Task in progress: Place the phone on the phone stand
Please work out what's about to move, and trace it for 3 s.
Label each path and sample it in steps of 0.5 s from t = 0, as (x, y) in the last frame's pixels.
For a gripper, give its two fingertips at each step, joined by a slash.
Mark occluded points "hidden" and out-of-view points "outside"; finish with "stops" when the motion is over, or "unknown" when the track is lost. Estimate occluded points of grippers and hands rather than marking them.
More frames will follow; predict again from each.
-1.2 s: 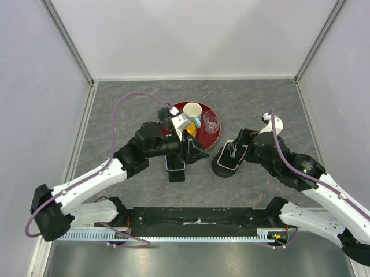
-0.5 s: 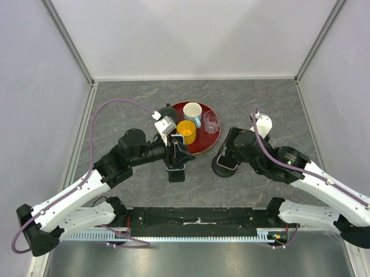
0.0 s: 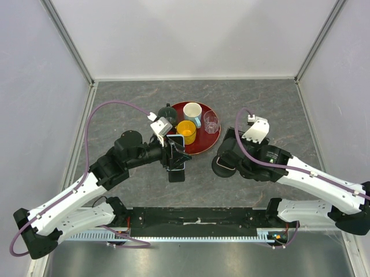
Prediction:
phone with pink case: (231, 155) hidden (220, 154) (215, 153) (206, 152) (205, 152) (208, 154)
black round-base phone stand: (225, 163) (225, 163) (220, 164) (212, 164) (203, 164) stops
robot's left gripper: (185, 148)/(191, 156) (183, 149)/(189, 157) (181, 149)/(188, 156) (180, 148)/(187, 155) (178, 149)/(185, 156) (177, 148)/(185, 156) (173, 142)/(182, 150)
robot's right gripper: (225, 142)/(247, 149) (226, 142)/(245, 148) (222, 146)/(241, 149) (205, 148)/(224, 147) (199, 145)/(218, 143) (198, 146)/(219, 144) (200, 142)/(222, 139)

